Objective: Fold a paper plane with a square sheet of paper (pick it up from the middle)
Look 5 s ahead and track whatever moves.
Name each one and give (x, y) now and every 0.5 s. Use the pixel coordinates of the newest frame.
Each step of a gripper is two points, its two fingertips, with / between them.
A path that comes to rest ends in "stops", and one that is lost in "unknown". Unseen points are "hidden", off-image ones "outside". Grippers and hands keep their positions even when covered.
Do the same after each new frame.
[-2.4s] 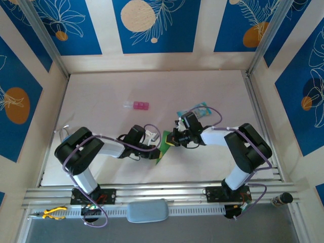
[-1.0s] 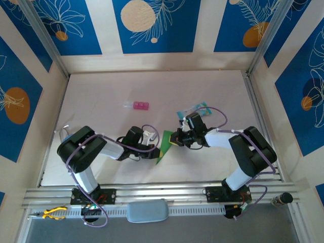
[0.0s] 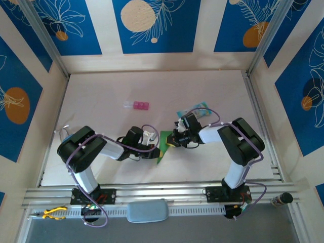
robot's left gripper: (162, 155)/(162, 155) (161, 157)/(161, 157) (160, 160)/(160, 160) (158, 162)/(159, 162) (158, 164)/(158, 165) (155, 158)/(156, 158) (164, 151)/(165, 151) (164, 157)/(164, 157) (163, 159)/(163, 159) (159, 165)/(160, 165) (160, 154)/(160, 154)

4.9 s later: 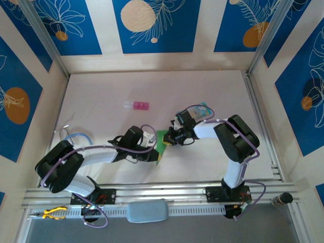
robot's left gripper: (160, 158)/(160, 158) (163, 148)/(163, 148) (161, 150)/(161, 150) (161, 152)/(161, 152) (160, 152)/(161, 152) (160, 152)/(161, 152) (160, 152)/(160, 152) (160, 152)/(160, 152) (159, 152)/(160, 152) (158, 154)/(158, 154) (164, 148)/(165, 149)
robot's right gripper: (164, 142)/(164, 142) (164, 142)/(164, 142) (168, 140)/(168, 140) (170, 138)/(170, 138) (167, 143)/(167, 143) (173, 136)/(173, 136) (176, 127)/(177, 127) (170, 138)/(170, 138) stops

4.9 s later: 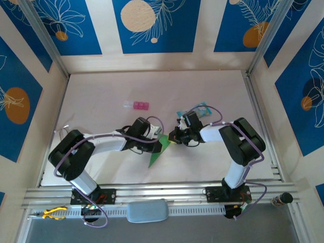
robot's left gripper: (162, 150)/(162, 150) (164, 153)/(164, 153) (152, 163)/(153, 163) (145, 149)/(148, 149) (148, 152)/(152, 152) (151, 153)/(154, 152) (154, 151)/(157, 150) (153, 151)/(157, 151) (153, 152)/(157, 151) (156, 152)/(158, 151) (159, 151)/(160, 151)
robot's right gripper: (169, 139)/(169, 139) (169, 139)/(169, 139) (168, 139)/(168, 139) (174, 133)/(176, 134) (171, 144)/(173, 146) (169, 145)/(171, 146) stops

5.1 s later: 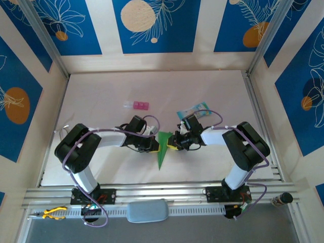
green folded paper: (163, 147) (157, 143) (156, 144) (156, 145) (156, 145) (155, 145) (152, 143) (147, 138) stops
robot's left gripper: (160, 150)/(160, 150) (155, 146)/(155, 146) (154, 147)/(154, 147) (153, 147)/(154, 147) (154, 149)/(156, 149) (154, 150)/(156, 150) (153, 150)/(154, 150) (146, 142)/(147, 142) (145, 143)/(147, 143) (145, 143)/(147, 143) (146, 143)/(150, 144)
robot's right gripper: (168, 145)/(170, 146) (162, 139)/(166, 141) (160, 142)/(163, 144) (162, 143)/(162, 143) (162, 144)/(162, 144) (162, 143)/(162, 143) (162, 144)/(162, 144) (166, 138)/(169, 140) stops

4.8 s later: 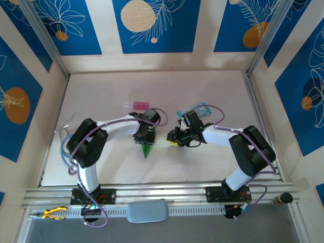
robot's left gripper: (146, 143)/(149, 143) (146, 144)/(151, 144) (146, 143)/(152, 144) (146, 143)/(153, 144) (146, 143)/(153, 144) (145, 143)/(153, 143) (145, 140)/(154, 141) (141, 130)/(152, 130) (115, 126)/(128, 125) (96, 127)/(113, 125) (94, 120)/(112, 120)
robot's right gripper: (168, 140)/(171, 142) (168, 140)/(172, 142) (172, 138)/(175, 140) (176, 136)/(179, 138) (177, 137)/(181, 139) (177, 136)/(181, 138) (178, 135)/(181, 137) (181, 132)/(186, 134) (202, 120)/(211, 122) (215, 120)/(225, 121) (208, 113)/(217, 112)

